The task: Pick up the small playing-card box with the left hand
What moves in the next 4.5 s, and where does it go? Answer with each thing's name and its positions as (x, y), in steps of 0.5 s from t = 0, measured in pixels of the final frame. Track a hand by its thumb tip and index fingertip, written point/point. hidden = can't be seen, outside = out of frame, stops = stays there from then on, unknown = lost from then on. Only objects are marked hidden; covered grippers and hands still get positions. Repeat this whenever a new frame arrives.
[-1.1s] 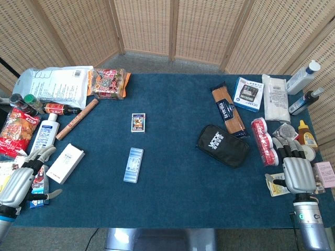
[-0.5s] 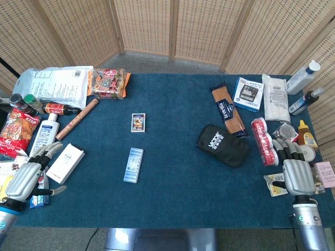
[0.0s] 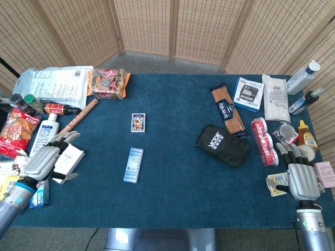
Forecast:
small playing-card box: (138, 123) (138, 123) (138, 123) (138, 123) (138, 123) (138, 123) (138, 123) (139, 124) (138, 122) (134, 112)
left robot hand: (77, 175)/(80, 134) (96, 157)/(100, 120) (111, 143)/(114, 108) (122, 136)/(125, 103) (130, 133)/(133, 101) (133, 133)/(136, 102) (137, 134)/(141, 104) (139, 135)/(144, 106) (139, 133)/(142, 106) (135, 125)/(138, 93)
right robot hand: (266, 179)/(277, 144) (274, 182)/(287, 146) (280, 182)/(294, 146) (285, 183)/(301, 148) (288, 184)/(305, 149) (291, 185)/(310, 150) (293, 185)/(312, 150) (295, 186)/(316, 152) (297, 187)/(318, 152) (291, 186)/(310, 152)

